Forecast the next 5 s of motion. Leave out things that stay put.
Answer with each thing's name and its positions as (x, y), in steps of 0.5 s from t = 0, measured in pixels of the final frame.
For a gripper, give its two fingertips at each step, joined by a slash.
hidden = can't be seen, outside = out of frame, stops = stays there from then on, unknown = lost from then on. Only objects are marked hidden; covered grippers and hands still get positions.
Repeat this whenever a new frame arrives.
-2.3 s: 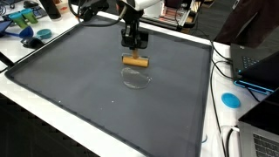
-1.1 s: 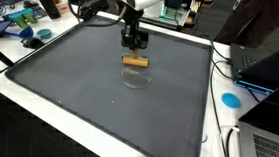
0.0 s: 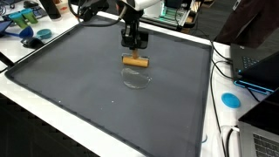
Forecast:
wooden hand roller: (135, 59) (135, 59) (135, 59) (136, 53) (142, 53) (145, 54) (146, 56) (147, 59) (150, 61) (152, 64) (152, 65)
gripper: (132, 49)/(134, 41) (132, 49)/(134, 41) (132, 47)/(134, 38) (133, 35)/(138, 28) (141, 32)/(148, 26) (149, 31)/(155, 26) (154, 33)/(160, 29) (159, 36)/(163, 33) (163, 41)/(165, 37) (168, 44)/(169, 40) (168, 47)/(169, 42)

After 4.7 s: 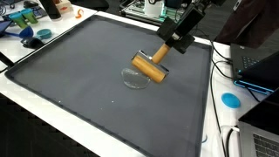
wooden hand roller: (153, 64) (152, 65) (148, 66) (144, 66) (143, 67) (137, 66) (129, 63) (121, 56) (112, 48) (106, 45) (106, 44)
gripper: (168, 45)/(169, 41) (167, 47)/(168, 42) (163, 46)/(165, 42) (157, 46)/(160, 42) (154, 45)/(158, 41) (145, 41)/(152, 38) (127, 34)/(138, 31) (111, 23)/(126, 20) (94, 14)/(110, 12) (87, 15)/(102, 12) (87, 17)/(100, 15)

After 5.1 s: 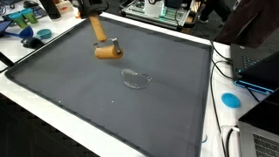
wooden hand roller: (105, 44) (107, 44) (108, 45) (109, 45) (112, 46) (115, 47) (117, 48) (120, 48) (123, 48) (124, 46) (125, 45)
gripper: (87, 18)/(100, 16) (88, 20)/(101, 18) (91, 22)/(102, 20) (94, 25)/(105, 23) (96, 27)/(107, 24) (99, 26)/(109, 24) (103, 26)/(112, 24) (107, 26)/(116, 24) (112, 27)/(120, 24) (114, 25)/(121, 22) (117, 20)/(124, 17)

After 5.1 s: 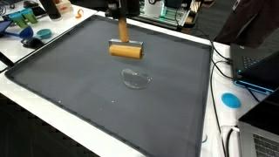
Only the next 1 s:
wooden hand roller: (126, 44) (131, 37) (136, 30)
gripper: (117, 20)/(124, 16) (123, 9)/(129, 6) outside

